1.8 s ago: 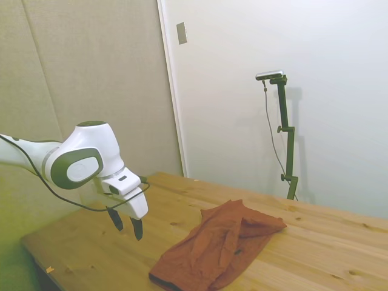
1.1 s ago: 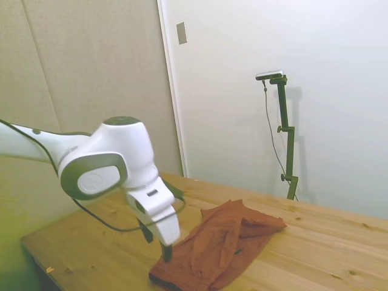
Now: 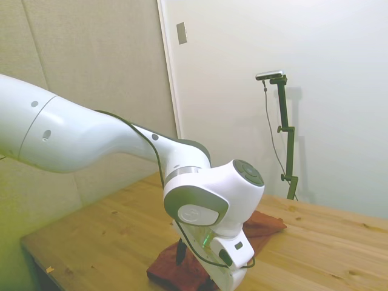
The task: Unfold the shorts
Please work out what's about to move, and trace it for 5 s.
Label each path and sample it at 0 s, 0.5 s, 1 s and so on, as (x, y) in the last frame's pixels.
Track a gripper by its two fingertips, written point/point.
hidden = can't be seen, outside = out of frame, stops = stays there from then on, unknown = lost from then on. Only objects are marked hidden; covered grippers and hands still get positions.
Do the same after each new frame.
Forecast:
rust-orange shorts: (213, 246) (212, 246) (211, 247) (209, 246) (204, 244) (198, 241) stops
gripper: (199, 290)/(180, 263) (194, 288)/(182, 270) (190, 282)/(186, 275) (182, 254)/(182, 254) (159, 223)/(159, 223) (141, 216)/(141, 216) (135, 215)/(129, 213) (219, 219)/(205, 212) (256, 224)/(243, 221) (252, 223)/(240, 221) (251, 224)/(239, 222)

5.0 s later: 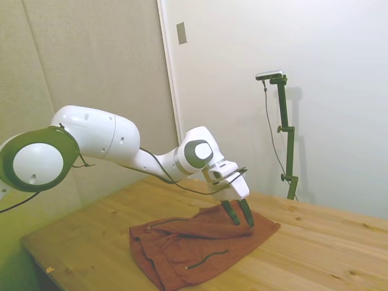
gripper: (251, 224)/(239, 222) (255, 231)/(243, 229) (257, 232)/(244, 230) (253, 233)/(243, 230) (247, 235)/(243, 234) (245, 232)/(245, 232) (229, 200)/(229, 200) (213, 182)/(213, 182) (198, 176)/(198, 176) (193, 181)/(193, 181) (197, 177)/(194, 176)

